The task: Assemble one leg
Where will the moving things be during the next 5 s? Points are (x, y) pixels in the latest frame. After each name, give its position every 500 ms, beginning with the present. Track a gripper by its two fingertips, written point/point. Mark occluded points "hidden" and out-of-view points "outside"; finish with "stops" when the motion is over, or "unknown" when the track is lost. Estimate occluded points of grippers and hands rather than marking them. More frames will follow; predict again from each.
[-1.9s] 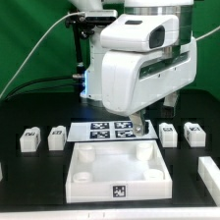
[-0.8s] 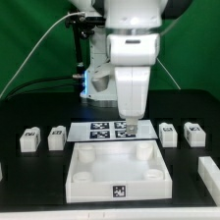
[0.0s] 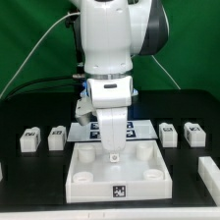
white square tabletop: (118, 170) (118, 170) (119, 170) (128, 174) (151, 184) (160, 188) stops
robot gripper: (114, 162)/(113, 143) (113, 155)/(113, 149) (113, 154)/(113, 149) (121, 156)/(120, 152) (141, 164)/(140, 160) (148, 170)/(146, 162) (148, 175)/(144, 157) (148, 177)/(143, 156) (150, 172)/(143, 152) (162, 156)/(169, 142) (176, 138)/(201, 132)

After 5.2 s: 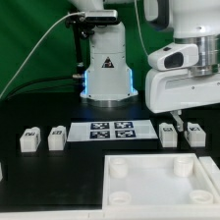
white table leg: (195, 135) (195, 135) (195, 135) (195, 135) (196, 135) (197, 134) (197, 134) (197, 132) (196, 111) (199, 84) (204, 80)
robot gripper: (181, 131)/(214, 127) (188, 130)/(218, 126) (183, 128)/(215, 125) (184, 130)/(216, 128) (186, 132)/(214, 130) (189, 134)/(210, 133) (191, 135)/(207, 134) (190, 132)/(207, 131) (189, 108)/(208, 106) (189, 75)/(214, 70) (191, 64)/(218, 60)

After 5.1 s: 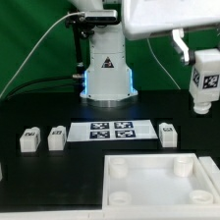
white table leg: (205, 80) (209, 84) (206, 116) (203, 149) (203, 168) (205, 172) (203, 173) (198, 173) stops
robot gripper: (191, 62)/(218, 58) (192, 64)/(218, 59) (189, 96)/(218, 91) (186, 129)/(217, 122) (186, 149)/(218, 142) (188, 154)/(218, 147) (184, 155)/(218, 147) (176, 156)/(218, 145) (175, 156)/(218, 145) (171, 153)/(218, 143) (172, 153)/(218, 144)

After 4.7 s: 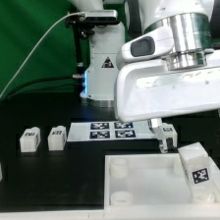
white table leg: (197, 173) (197, 173) (198, 173) (207, 175) (208, 175) (203, 174) (206, 173) (208, 173) (209, 173) (210, 173) (207, 173)
robot gripper: (169, 151)/(218, 141) (174, 155)/(218, 145) (178, 159)/(218, 149) (192, 158)/(218, 153) (194, 158)/(218, 154) (189, 152)/(218, 159) (203, 148)/(217, 161) (198, 151)/(217, 160) (187, 154)/(218, 159) (178, 158)/(218, 158) (191, 157)/(218, 158)

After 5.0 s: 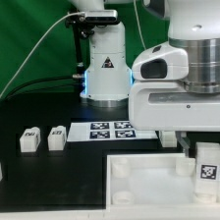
robot gripper: (191, 157)/(218, 158) (194, 153)/(218, 163) (198, 155)/(216, 169) (195, 153)/(217, 171) (183, 154)/(218, 163) (191, 164)/(218, 159) (194, 161)/(218, 161) (196, 157)/(218, 166) (194, 156)/(215, 170) (184, 159)/(218, 170) (182, 166)/(218, 161)

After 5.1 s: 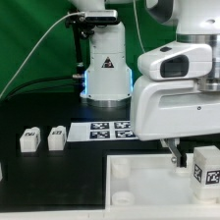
robot gripper: (181, 167)/(218, 159) (193, 164)/(218, 163) (190, 160)/(218, 168) (199, 154)/(211, 170) (194, 155)/(218, 175) (188, 157)/(218, 169) (182, 165)/(218, 161) (177, 169)/(218, 165) (184, 166)/(216, 172) (192, 163)/(213, 176) (198, 161)/(211, 178)

